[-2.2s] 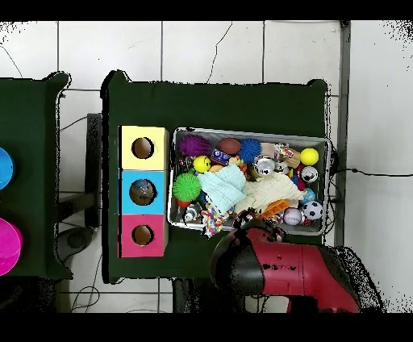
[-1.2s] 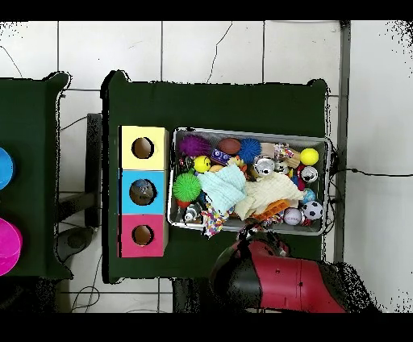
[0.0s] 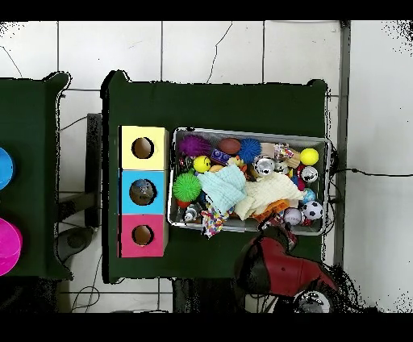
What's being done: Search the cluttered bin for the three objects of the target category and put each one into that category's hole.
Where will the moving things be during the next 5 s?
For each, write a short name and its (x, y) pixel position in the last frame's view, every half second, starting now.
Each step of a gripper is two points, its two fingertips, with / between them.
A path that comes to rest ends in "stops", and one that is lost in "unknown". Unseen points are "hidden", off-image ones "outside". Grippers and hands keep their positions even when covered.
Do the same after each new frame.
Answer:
light blue cloth: (223, 188) (223, 188) (223, 188) (223, 188) (223, 188) (223, 188) (221, 187) (214, 181) (214, 180) (214, 180) (219, 175)
cream cloth: (268, 193) (268, 193) (268, 193) (268, 193) (268, 193) (267, 193) (265, 193) (254, 190) (254, 191) (254, 191) (259, 189)
polka-dot crumpled paper: (215, 220) (215, 220) (215, 220) (215, 220) (215, 220) (215, 220) (213, 220) (206, 215) (192, 214) (189, 209) (212, 200)
orange building brick: (272, 210) (272, 210) (272, 210) (272, 210) (272, 210) (271, 210) (265, 208) (238, 201) (250, 209) (250, 209) (260, 213)
gripper: (282, 216)/(292, 224) (291, 219)/(301, 227) (302, 218)/(312, 226) (307, 216)/(315, 225) (307, 211)/(315, 220) (303, 209)/(309, 217) (283, 207)/(285, 215) (225, 208)/(230, 216) (200, 212)/(209, 217) (203, 199)/(214, 201) (226, 188)/(237, 192)

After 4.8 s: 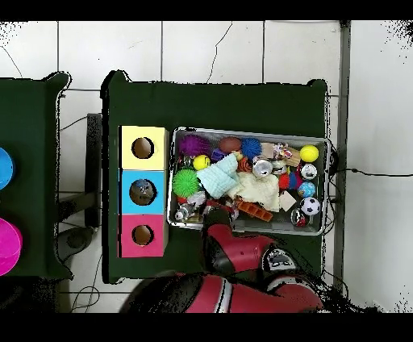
light blue cloth: (218, 177) (221, 172) (221, 174) (221, 174) (221, 174) (219, 174) (217, 176) (216, 177) (211, 176) (206, 177) (205, 180)
cream cloth: (256, 190) (265, 188) (270, 184) (270, 182) (269, 181) (264, 178) (249, 168) (234, 164) (223, 157) (219, 159) (217, 166)
polka-dot crumpled paper: (196, 201) (250, 196) (308, 192) (302, 198) (296, 198) (288, 192) (274, 175) (261, 162) (243, 151) (216, 140) (207, 138)
orange building brick: (254, 210) (274, 218) (272, 218) (272, 218) (272, 218) (271, 218) hidden hidden hidden hidden hidden
crushed silver can: (262, 168) (264, 164) (263, 164) hidden hidden hidden hidden (247, 154) hidden (230, 141) (232, 143)
gripper: (213, 191)/(224, 194) (255, 185)/(266, 190) (309, 183)/(321, 190) (302, 194)/(313, 199) (292, 199)/(300, 207) (276, 187)/(284, 195) (262, 178)/(272, 185) (253, 165)/(263, 171) (235, 153)/(245, 159) (206, 150)/(216, 157) (191, 163)/(200, 171)

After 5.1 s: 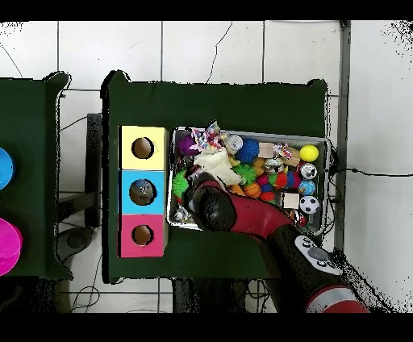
light blue cloth: (205, 181) (217, 187) (220, 188) (227, 185) (240, 181) (245, 182) (242, 185) (239, 189) (227, 191) (218, 190) (220, 187)
cream cloth: (216, 167) (217, 172) (218, 176) (229, 176) (253, 177) (267, 185) (263, 186) (261, 186) (252, 186) (247, 185) (251, 181)
polka-dot crumpled paper: (207, 138) (209, 142) (210, 142) (212, 144) (214, 145) (216, 146) (216, 146) (215, 146) (215, 144) (214, 142) (213, 141)
green spiky ball: (185, 185) (191, 187) (193, 187) (200, 187) (210, 192) (212, 192) (212, 192) (211, 192) (207, 192) (202, 192) (202, 192)
blue spiky ball: (247, 150) (248, 150) (250, 149) (253, 148) (257, 146) (255, 148) stops
long orange building brick: (237, 194) (245, 198) (247, 198) (257, 190) (283, 168) (289, 159) (283, 163) (283, 165) (281, 169) stops
crushed silver can: (233, 143) (234, 144) (237, 143) (239, 143) (238, 151) (238, 168) (234, 170) (231, 170) (224, 169) (220, 166) (221, 164)
gripper: (195, 165)/(203, 173) (210, 177)/(217, 185) (211, 176)/(220, 182) (223, 171)/(232, 177) (255, 173)/(265, 179) (271, 176)/(281, 182) (268, 182)/(278, 188) (264, 185)/(270, 194) (236, 188)/(242, 197) (222, 183)/(231, 189) (232, 174)/(243, 179)

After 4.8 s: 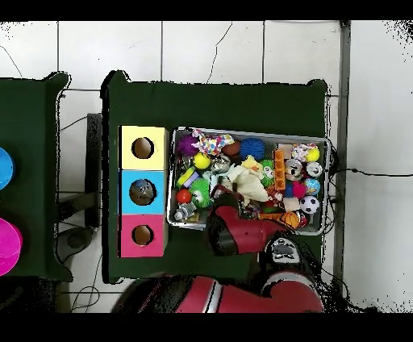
light blue cloth: (217, 188) (225, 187) (232, 188) (232, 188) (231, 189) (230, 189) (220, 192) (210, 192) (209, 192) (218, 195) (222, 196)
cream cloth: (248, 183) (257, 179) (265, 171) (271, 173) (266, 178) (260, 183) (245, 183) (231, 176) (230, 173) (246, 175) (254, 182)
green spiky ball: (201, 192) (203, 192) (203, 192) (203, 192) (203, 192) (203, 192) (201, 195) (197, 200) stops
long orange building brick: (279, 170) (279, 170) (286, 163) (286, 156) (286, 161) (281, 161) (276, 163) (279, 162) stops
crushed silver can: (221, 164) (222, 164) (223, 165) (223, 165) (223, 166) (221, 166) (212, 167) (206, 163) (208, 162) (215, 161) (215, 161)
gripper: (225, 178)/(235, 183) (245, 171)/(255, 175) (271, 169)/(283, 174) (275, 168)/(287, 172) (277, 168)/(285, 174) (263, 165)/(269, 172) (233, 164)/(239, 171) (215, 165)/(222, 172) (219, 169)/(228, 174) (239, 173)/(249, 180) (268, 183)/(276, 191)

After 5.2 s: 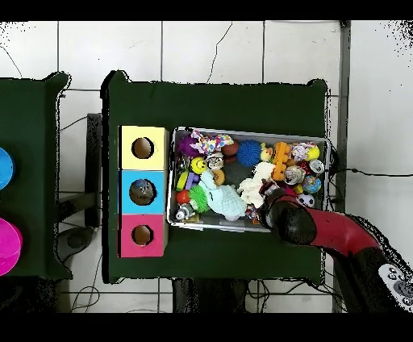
cream cloth: (256, 184) (248, 181) stops
crushed silver can: (215, 161) (215, 161) (215, 161) (215, 161) (215, 161) (215, 161) (215, 161) (215, 161) (215, 161) (218, 160) (227, 161)
gripper: (268, 183)/(276, 191) (257, 178)/(266, 186) (242, 171)/(251, 178) (226, 155)/(235, 162) (196, 153)/(203, 159) (165, 158)/(172, 162) (173, 160)/(182, 164) (180, 164)/(189, 168) (188, 161)/(197, 164) (189, 154)/(198, 156) (189, 145)/(199, 146)

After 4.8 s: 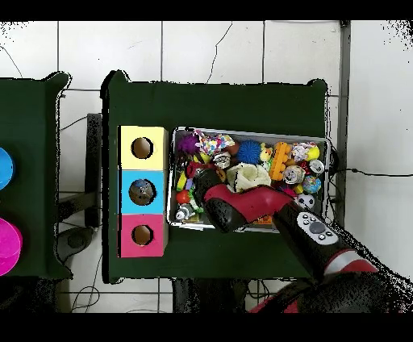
cream cloth: (249, 179) (252, 180) (257, 186) (259, 188) (256, 188) (253, 189) (251, 190) (248, 190) (246, 190) (243, 190) (235, 188)
polka-dot crumpled paper: (215, 141) (219, 143) (238, 142) (251, 141) (260, 141) (263, 142) (263, 142) (262, 143) (261, 144) stops
purple spiky ball: (190, 143) (196, 143) (214, 144) (228, 144) (236, 145) (238, 145) (238, 145) (237, 145) (235, 145) (232, 144) (229, 143)
blue spiky ball: (249, 152) (253, 154) (261, 162) (266, 163) (264, 160) (262, 160) (261, 160) (259, 160) (255, 160) (248, 160) (242, 160)
brown toy football: (230, 148) (236, 148) (260, 150) (279, 148) (294, 147) (295, 148) (290, 148) (287, 148) (285, 148) stops
yellow smiley ball: (202, 159) hidden (223, 161) (227, 160) (229, 159) (228, 159) (227, 159) (225, 158) (221, 157) (216, 154) (203, 147)
long orange building brick: (281, 161) (280, 161) (282, 164) (285, 166) (294, 170) (302, 175) (302, 176) hidden hidden hidden (274, 172)
crushed silver can: (221, 159) (233, 163) hidden hidden (245, 170) (244, 170) (243, 170) (240, 169) (236, 169) (231, 167) (225, 164)
gripper: (188, 152)/(198, 154) (199, 143)/(209, 145) (226, 142)/(237, 144) (250, 143)/(261, 147) (275, 152)/(286, 155) (290, 161)/(300, 167) (289, 170)/(297, 179) (282, 177)/(288, 187) (276, 171)/(282, 180) (264, 168)/(270, 177) (249, 172)/(254, 181)

